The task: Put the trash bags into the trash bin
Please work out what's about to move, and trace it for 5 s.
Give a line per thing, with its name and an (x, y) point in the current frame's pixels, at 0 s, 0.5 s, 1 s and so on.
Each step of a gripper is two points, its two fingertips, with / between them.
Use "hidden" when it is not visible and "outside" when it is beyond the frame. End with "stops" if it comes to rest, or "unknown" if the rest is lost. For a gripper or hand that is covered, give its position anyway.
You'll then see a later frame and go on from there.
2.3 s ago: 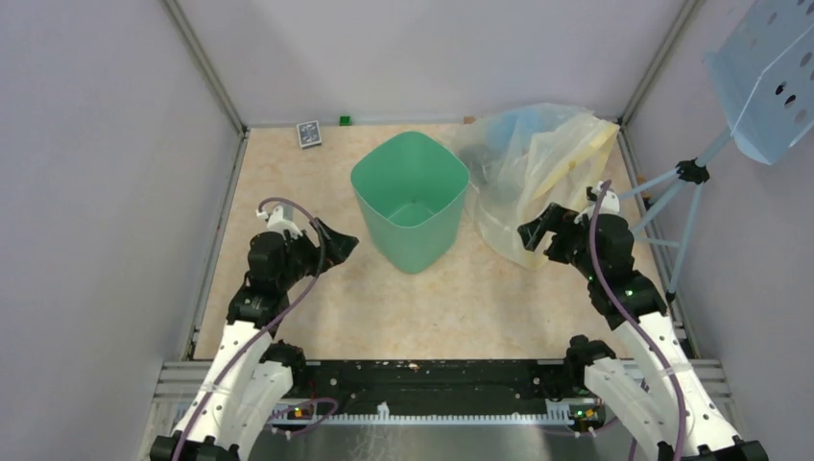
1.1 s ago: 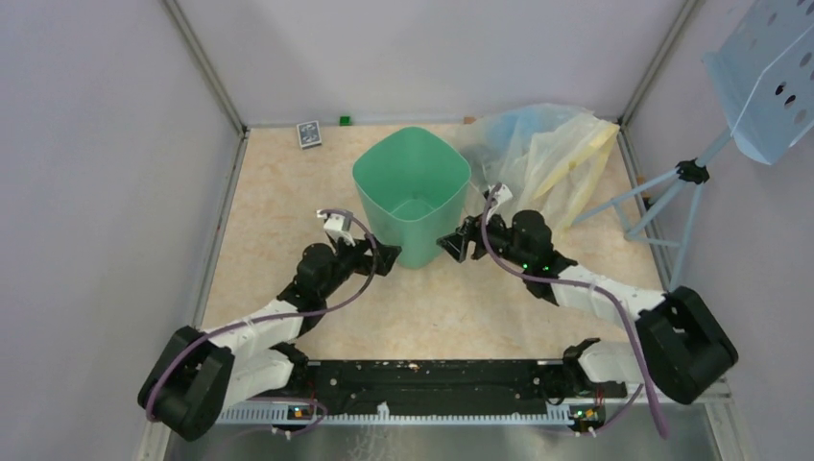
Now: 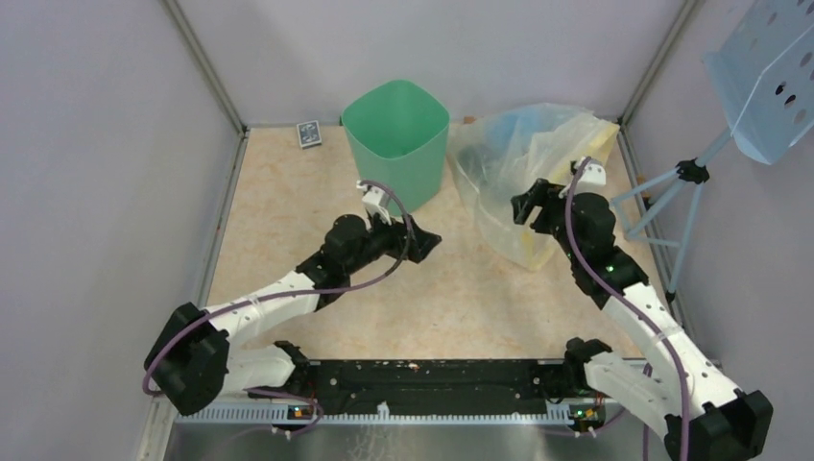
translucent plastic bag with yellow rim: (530, 176) (530, 176) (529, 174) (529, 182) (518, 191) (515, 201) (512, 199) (510, 196) (511, 191) stops
robot's left gripper: (414, 228)/(440, 236) (489, 231)/(519, 247) (519, 221)/(526, 224) (475, 214)/(475, 214) (462, 228)/(462, 228) (457, 247)/(457, 247) (454, 246)/(454, 246) (439, 229)/(439, 229) (445, 214)/(445, 214) (447, 214)/(447, 214) (451, 223)/(451, 223)
robot's right gripper: (515, 197)/(544, 202) (580, 209)/(611, 224) (592, 212)/(619, 225) (537, 249)/(537, 249) (501, 231)/(501, 231) (485, 193)/(487, 195) (474, 213)/(492, 220) (464, 213)/(484, 215) (465, 199)/(485, 198) (470, 210)/(487, 208) (468, 205)/(486, 206)

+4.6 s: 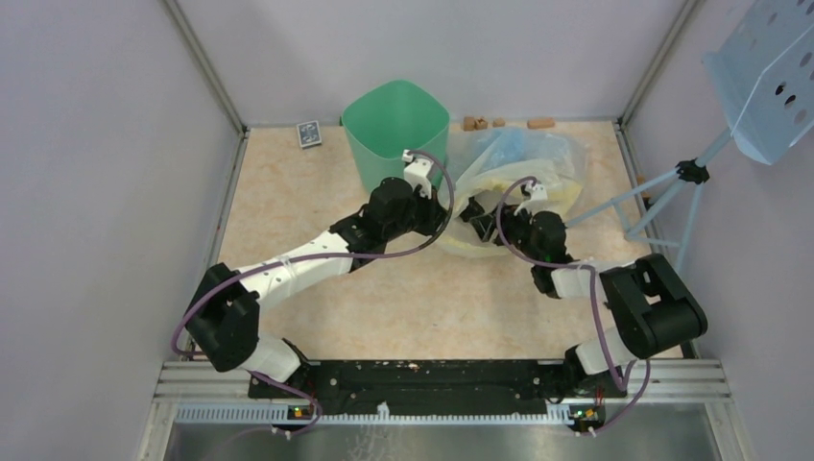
translucent plastic bag with yellow rim: (514, 187) (512, 191) (511, 194) (510, 197) (521, 188) (532, 175) stops
black trash bag: (473, 209) (474, 210) (476, 211) (487, 211) (539, 181) (555, 179) (494, 218) (428, 240) (421, 279) stops
robot's left gripper: (448, 214)/(448, 214) (450, 228)/(450, 228) (444, 227)/(444, 227) (441, 233)/(441, 233) (485, 233)/(485, 233) (515, 194)/(532, 200) (441, 214)/(471, 225) (356, 251)/(389, 247) (358, 261)/(387, 258) (368, 252)/(387, 250) (358, 256)/(379, 244)
robot's right gripper: (472, 218)/(489, 217) (466, 200)/(486, 200) (470, 206)/(474, 206) (492, 208)/(492, 208) (550, 164)/(550, 164) (587, 160)/(587, 160) (497, 211)/(498, 211) (449, 225)/(456, 221) (470, 274)/(489, 268) (447, 287)/(459, 281) (446, 303)/(446, 302)

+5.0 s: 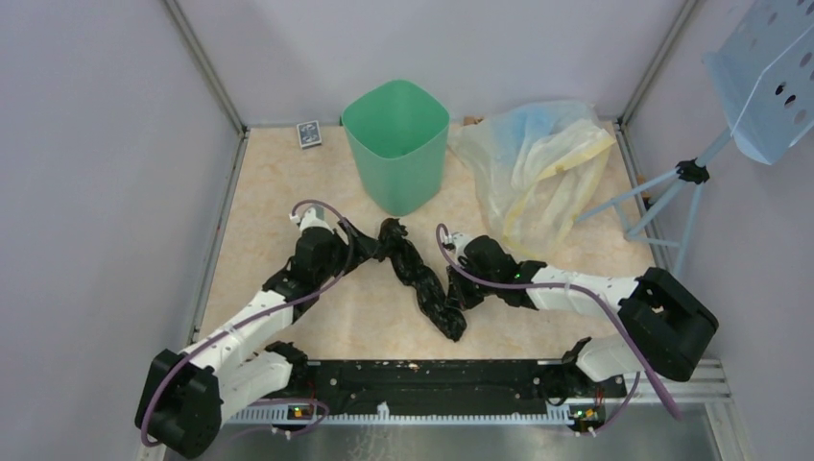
black trash bag: (421, 279) (420, 280) (419, 277) (420, 271) (421, 263) (422, 263) (422, 266) stops
robot's left gripper: (357, 256)/(378, 242) (370, 263)/(379, 242) (376, 247)/(376, 245) (344, 243)/(344, 243) (339, 257)/(339, 257) (339, 265)/(339, 265) (328, 274)/(341, 264) (345, 227)/(373, 221) (397, 218)/(427, 218) (417, 215)/(438, 217) (416, 223)/(416, 223)
robot's right gripper: (446, 303)/(446, 303) (443, 303)/(443, 303) (443, 304)/(443, 304) (488, 265)/(488, 265) (513, 266)/(513, 266) (496, 262)/(512, 261) (460, 265)/(479, 259) (481, 276)/(501, 273) (486, 300)/(503, 302) (482, 295)/(496, 297) (492, 292)/(492, 292)

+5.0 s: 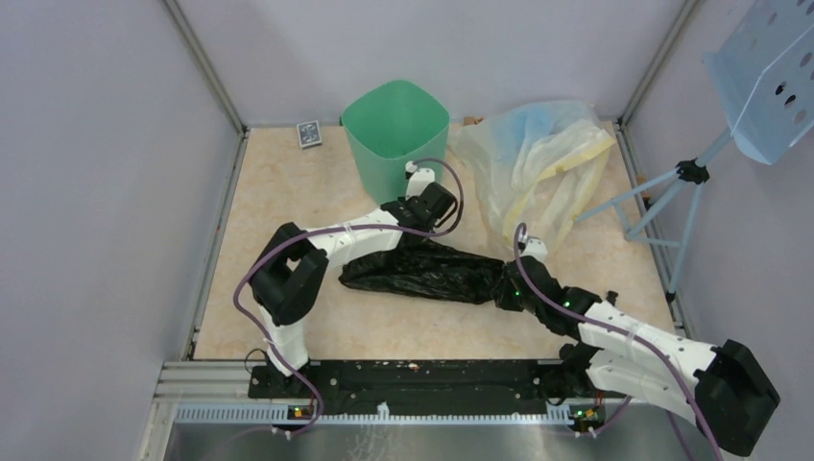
black trash bag: (420, 270) (418, 262) (413, 256) (411, 212) (394, 247) (431, 301) (436, 306) (436, 306) (434, 305) (422, 300) (425, 304)
robot's left gripper: (414, 223)/(414, 223) (338, 192)/(338, 192) (343, 190)/(343, 190) (364, 164)/(364, 164) (453, 282)/(453, 282) (485, 344)/(511, 370) (446, 261)/(466, 268) (402, 239)/(430, 243) (422, 239)/(427, 239) (385, 244)/(385, 244) (400, 246)/(400, 246)
robot's right gripper: (493, 292)/(493, 292) (513, 293)/(513, 293) (507, 274)/(507, 274) (498, 218)/(499, 219) (480, 220)/(502, 222) (478, 243)/(500, 244) (478, 248)/(493, 248) (461, 256)/(482, 255) (463, 252)/(465, 252) (498, 234)/(498, 234) (447, 265)/(463, 260)

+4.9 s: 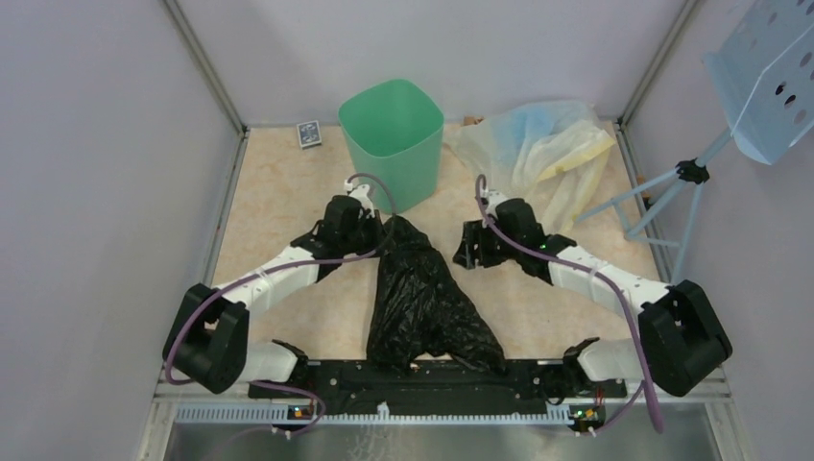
black trash bag: (425, 304) (427, 304) (428, 306) (426, 312) (427, 310) (422, 289) (416, 294) (415, 293) (415, 292) (446, 279) (467, 279)
robot's left gripper: (396, 246)/(396, 246) (412, 236)/(412, 236) (420, 247)/(420, 247) (425, 261)/(425, 261) (428, 257)/(428, 257) (396, 211)/(420, 219) (379, 220)/(412, 227) (376, 251)/(403, 257) (353, 277)/(382, 275) (361, 283)/(390, 282) (396, 315)/(425, 325)
robot's right gripper: (455, 258)/(472, 255) (442, 255)/(461, 248) (462, 232)/(479, 229) (438, 232)/(450, 223) (441, 227)/(441, 227) (483, 194)/(483, 194) (478, 208)/(498, 208) (458, 271)/(471, 270) (452, 284)/(457, 284) (475, 242)/(475, 242) (482, 241)/(508, 243)

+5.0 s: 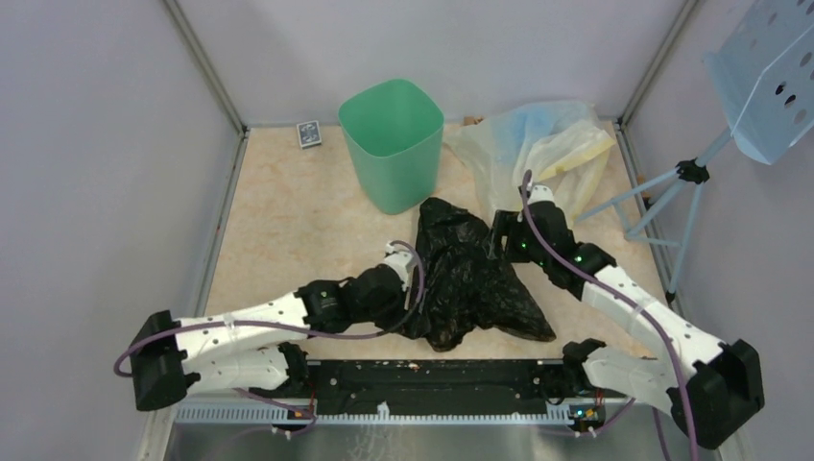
black trash bag: (468, 279) (469, 279) (469, 279) (464, 266) (463, 261) (457, 252) (446, 250) (443, 258) (436, 251) (428, 239) (419, 240)
robot's left gripper: (399, 315)/(428, 326) (446, 296)/(466, 313) (457, 307)/(457, 307) (451, 251)/(451, 251) (465, 226)/(465, 226) (440, 213)/(441, 214) (385, 225)/(417, 236) (400, 256)/(431, 272) (406, 262)/(439, 274) (372, 272)/(399, 273) (350, 258)/(369, 255)
robot's right gripper: (485, 243)/(511, 244) (507, 252)/(530, 253) (507, 253)/(529, 255) (486, 271)/(509, 271) (473, 275)/(501, 270) (482, 241)/(482, 241) (455, 219)/(456, 219) (444, 214)/(444, 214) (443, 213)/(443, 213) (461, 199)/(461, 199) (471, 197)/(471, 197)

